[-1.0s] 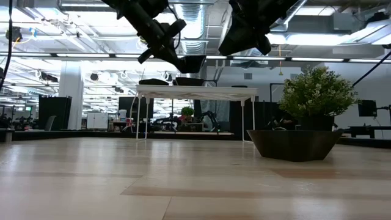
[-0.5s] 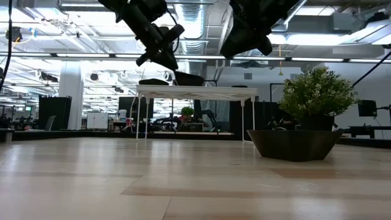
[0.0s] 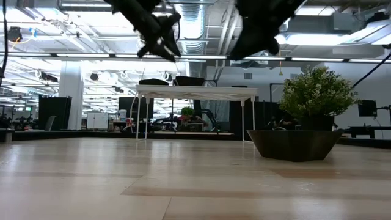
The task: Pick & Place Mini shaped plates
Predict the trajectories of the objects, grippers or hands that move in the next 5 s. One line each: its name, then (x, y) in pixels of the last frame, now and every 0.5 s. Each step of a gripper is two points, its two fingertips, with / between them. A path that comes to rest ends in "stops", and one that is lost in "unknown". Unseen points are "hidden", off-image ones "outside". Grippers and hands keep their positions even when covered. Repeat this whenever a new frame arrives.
black hexagonal mini plate: (294, 145) (294, 145) (294, 145) (294, 145) (294, 145) (293, 145) (277, 139) (242, 103) (196, 40) (181, 26) (185, 46)
robot's left gripper: (175, 71)/(180, 67) (163, 33)/(167, 25) (143, 18)/(146, 2) outside outside outside outside outside outside outside outside
robot's right gripper: (227, 54)/(229, 57) (275, 19)/(275, 23) (325, 44)/(324, 51) (326, 118)/(336, 125) (302, 128)/(315, 134) (300, 147)/(309, 150) (298, 145)/(298, 145) (242, 100)/(243, 100) (183, 23)/(184, 23) (195, 44)/(195, 44) (202, 61)/(202, 61)

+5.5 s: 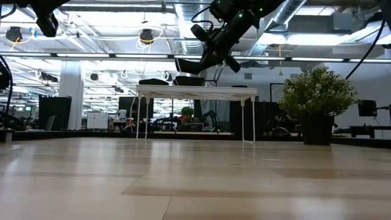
black hexagonal mini plate: (190, 66) (189, 74) (188, 81) stops
robot's left gripper: (79, 1)/outside (79, 1)/outside (79, 1)/outside outside outside outside (110, 30)/(105, 21) (109, 41)/(104, 32) (109, 41)/(104, 32) (107, 38)/(102, 28) (89, 6)/outside
robot's right gripper: (198, 71)/(198, 71) (196, 70)/(198, 71) (192, 62)/(196, 66) (186, 21)/(189, 26) outside outside outside (301, 8)/(295, 17) (304, 38)/(299, 48) (305, 39)/(300, 49) (306, 55)/(301, 64)

